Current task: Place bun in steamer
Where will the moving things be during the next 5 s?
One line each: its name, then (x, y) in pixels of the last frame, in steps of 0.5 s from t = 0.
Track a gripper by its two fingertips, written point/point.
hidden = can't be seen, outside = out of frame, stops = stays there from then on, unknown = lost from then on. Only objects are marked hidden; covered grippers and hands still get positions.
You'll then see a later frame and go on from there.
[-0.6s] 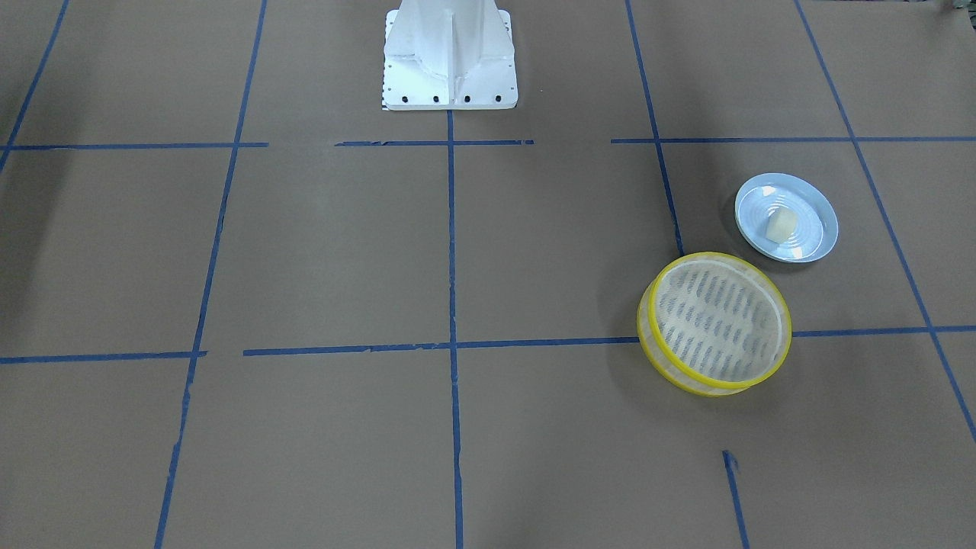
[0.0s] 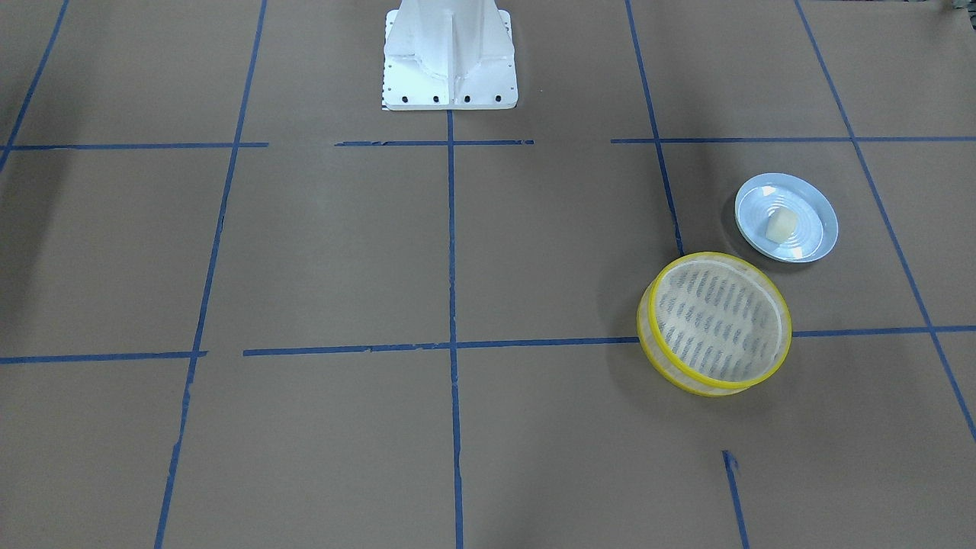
robot's left gripper: outside outside outside/(937, 205) (893, 207)/(835, 209) (845, 212)/(794, 213) (818, 215)/(770, 215) (811, 218)/(764, 219) (811, 221)/(764, 221) (799, 222)/(767, 222) (789, 223)/(774, 223) (784, 219)/(776, 219)

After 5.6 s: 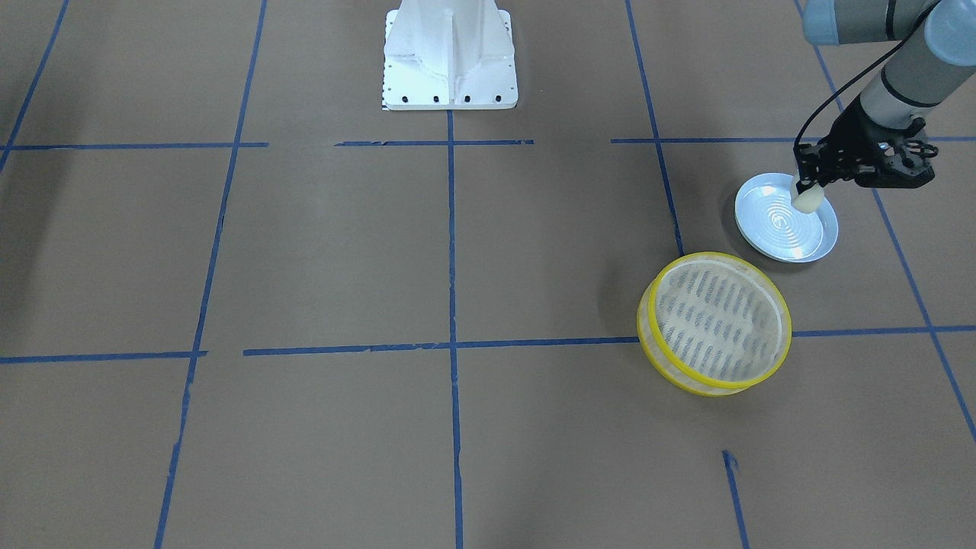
white bun: (808, 197) (774, 240) (741, 283) (726, 310) (723, 321) stops
robot's left gripper: (818, 192)/(809, 192) (801, 222)/(791, 223) (732, 289)/(722, 289) (718, 315)/(709, 314) (729, 325)/(718, 324) (741, 325)/(705, 323) (781, 310)/(720, 304) (915, 290)/(843, 281) outside outside outside

